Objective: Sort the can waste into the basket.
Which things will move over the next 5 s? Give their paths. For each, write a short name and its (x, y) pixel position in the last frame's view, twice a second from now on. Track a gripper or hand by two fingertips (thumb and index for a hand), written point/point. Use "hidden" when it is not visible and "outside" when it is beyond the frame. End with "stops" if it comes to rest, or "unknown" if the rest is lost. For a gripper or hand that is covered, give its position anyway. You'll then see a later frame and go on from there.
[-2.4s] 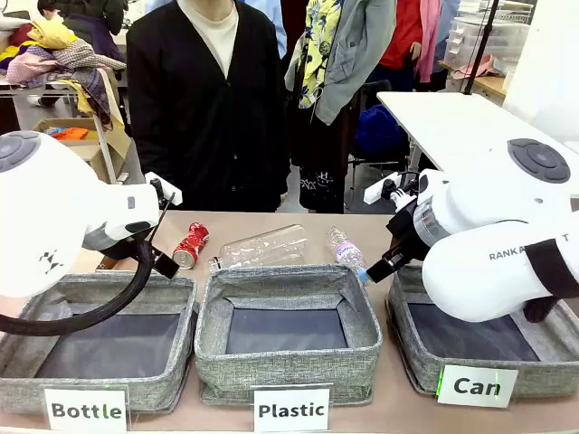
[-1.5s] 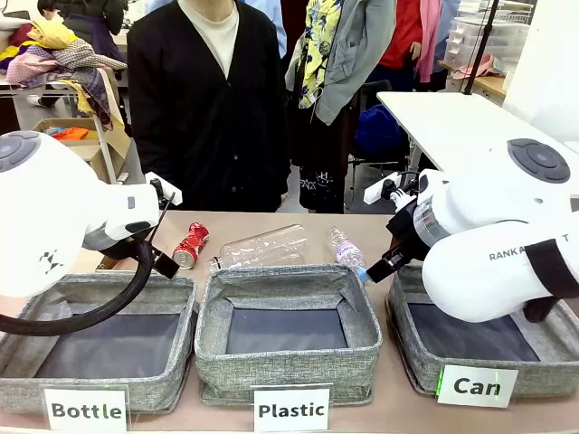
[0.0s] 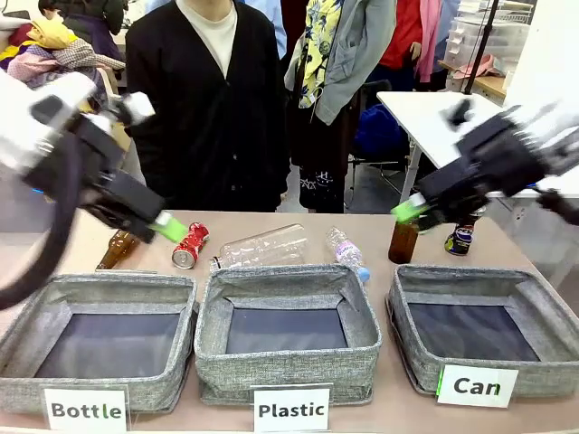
small plastic bottle with blue cap: (347, 254) (347, 254) (347, 254) (347, 254) (347, 254) (347, 254) (347, 254) (345, 252) (340, 242) (320, 216) (314, 258)
hand on the right: outside outside outside outside outside (305, 204)/(313, 207) (317, 225)/(334, 228) (322, 237)/(343, 239) (323, 222)/(344, 227) (321, 190)/(338, 199) (317, 201)/(328, 209)
robot's left gripper: (178, 237)/(154, 238) (4, 194)/(8, 227) outside outside (15, 136)/(1, 172) (146, 157)/(107, 164) (173, 194)/(137, 189) (181, 198)/(144, 194) (197, 215)/(162, 213) (206, 240)/(173, 239) (194, 247)/(189, 247)
robot's right gripper: (419, 230)/(400, 216) (557, 246)/(554, 205) outside stops

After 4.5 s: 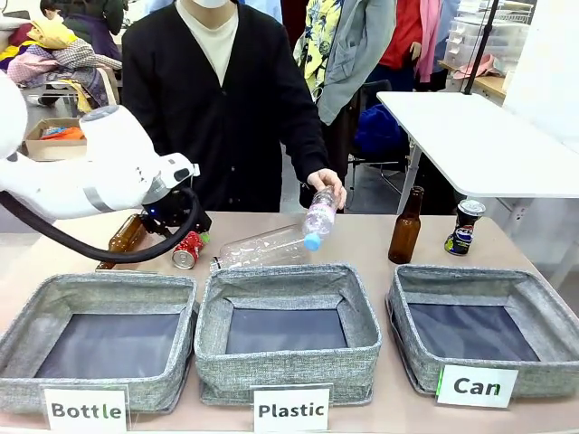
crushed red can: (190, 246) (186, 245) (182, 244) (177, 234) (166, 227) (130, 240) (93, 275) (184, 278) (391, 269) (502, 283) (511, 287)
small plastic bottle with blue cap: (320, 216) (314, 258) (308, 300) (309, 313) (310, 324) stops
hand on the right: (321, 190)/(338, 199) (317, 201)/(328, 209) (312, 212)/(318, 220) outside outside outside outside outside outside outside outside
robot's left gripper: (206, 240)/(173, 239) (194, 247)/(189, 247) (189, 248)/(185, 248) (191, 247)/(182, 246) (179, 225)/(170, 223) (138, 263)/(136, 257) (87, 303)/(90, 293) (168, 283)/(174, 270) (389, 290)/(394, 275) (512, 299)/(516, 286) (521, 304)/(523, 287)

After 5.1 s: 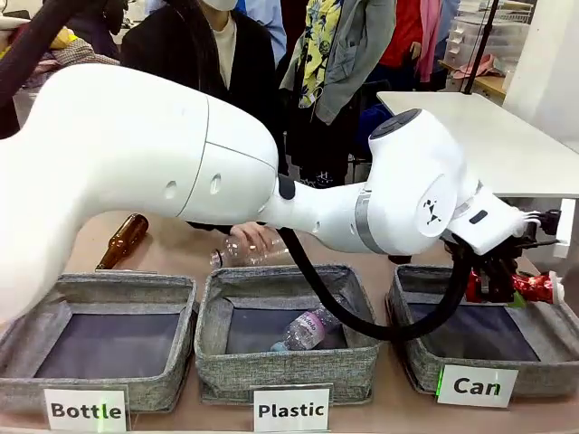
crushed red can: (513, 288) (512, 320) (512, 339) stops
small plastic bottle with blue cap: (311, 326) (311, 326) (313, 330) (318, 336) (322, 338) stops
large clear plastic bottle: (261, 249) (259, 252) (260, 271) (263, 298) (264, 301) stops
hand on the left: (274, 234)/(271, 250) (276, 232)/(273, 252) (279, 248)/(281, 268) (271, 255)/(279, 270) (247, 209)/(245, 222) outside outside outside outside outside outside
robot's left gripper: (520, 310)/(524, 280) (521, 310)/(526, 275) (504, 311)/(507, 268) (443, 279)/(443, 241) (432, 283)/(431, 246) (411, 285)/(408, 254) (250, 200)/(249, 202) (50, 182)/(66, 214) outside outside outside
robot's right gripper: outside outside outside outside outside outside (570, 255)/(563, 195) (515, 277)/(504, 214) (524, 267)/(516, 207) (513, 275)/(503, 215) (513, 275)/(503, 215)

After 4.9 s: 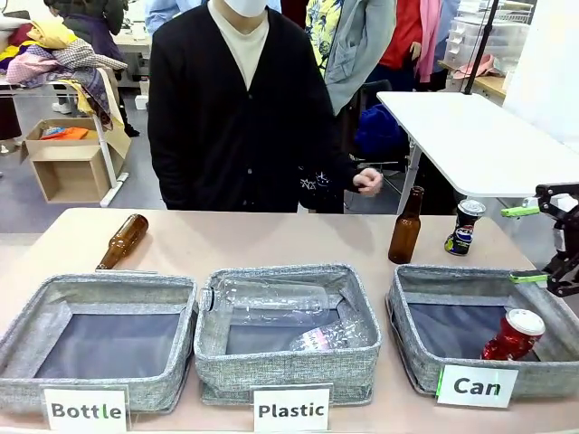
brown glass bottle: (406, 227) (403, 224) (369, 205) (273, 176) (220, 181) (154, 245) (125, 332) (128, 331) (126, 332) (116, 336) (94, 347)
hand on the left: outside outside (234, 190)/(229, 199) (257, 170)/(265, 192) (209, 172)/(217, 201) (154, 228)/(137, 260) (143, 288)/(116, 316) (196, 199)/(195, 212) (217, 158)/(225, 168) (224, 153)/(234, 163) (208, 172)/(214, 184)
hand on the right: (361, 182)/(371, 185) (399, 197)/(422, 210) (377, 182)/(387, 193) (294, 161)/(296, 174) (273, 178)/(270, 191) (270, 184)/(266, 197) (277, 185)/(274, 196) (281, 207)/(285, 211) outside outside outside
robot's right gripper: (513, 275)/(503, 215) (533, 246)/(524, 193) (546, 247)/(539, 199) outside outside (553, 239)/(528, 213) (555, 241)/(530, 215) (549, 223)/(529, 206) (522, 229)/(509, 227) (503, 237)/(490, 238) (486, 233)/(473, 240)

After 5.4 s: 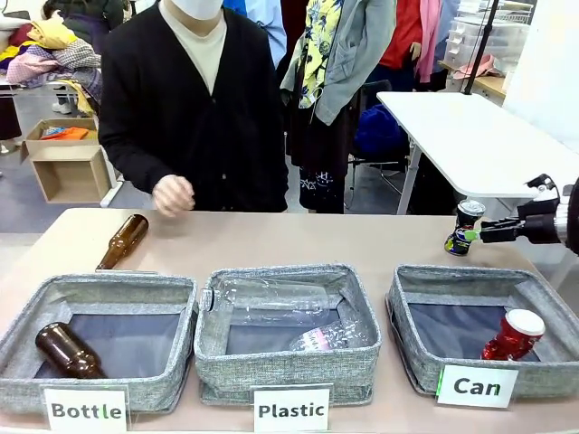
crushed red can: (512, 338) (512, 338) (512, 338) (512, 338) (512, 338) (512, 338) (512, 338) (512, 338) (512, 338) (511, 339) (500, 336)
crushed black can: (464, 228) (463, 227) (461, 226) (459, 223) (460, 216) (470, 210) (494, 221) (529, 254) (544, 273) (538, 288) (527, 319)
brown glass bottle: (124, 241) (136, 233) (147, 224) (144, 201) (141, 283) (138, 302) (136, 314) (132, 320) (116, 335) (111, 338) (110, 338)
hand on the left: (191, 190)/(193, 203) (176, 201)/(165, 217) (161, 212)/(138, 231) (150, 184)/(137, 197) (143, 259)/(131, 288) (143, 265)/(136, 286) (182, 231)/(176, 242) (224, 181)/(224, 189) (232, 173)/(237, 183) (231, 177)/(234, 186) (240, 179)/(243, 188)
robot's right gripper: (481, 229)/(466, 235) (474, 222)/(457, 228) (463, 221)/(453, 225) (456, 221)/(451, 223) (456, 215)/(450, 218) (461, 203)/(456, 207) (483, 217)/(482, 221) (518, 255)/(527, 262) (533, 278)/(550, 288) (529, 271)/(560, 287) (521, 255)/(559, 278)

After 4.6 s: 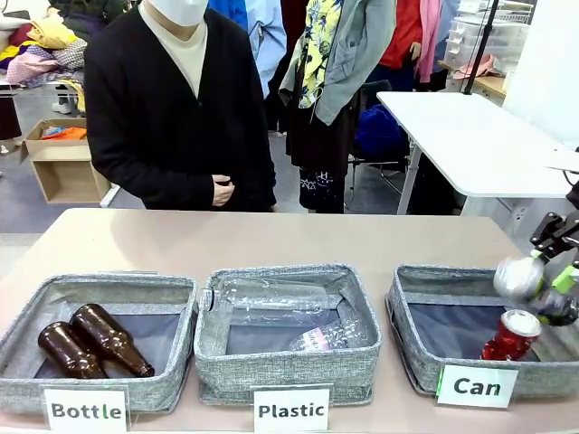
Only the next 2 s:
crushed red can: (510, 339) (498, 336) (495, 335) (499, 335) (503, 335)
crushed black can: (536, 291) (525, 325) (520, 339) stops
hand on the left: (230, 178)/(233, 187) (242, 179)/(245, 188) (248, 180)/(250, 189) stops
robot's right gripper: (526, 268)/(567, 288) (521, 254)/(560, 277) (518, 242)/(550, 251) (532, 239)/(533, 212) (521, 244)/(517, 204)

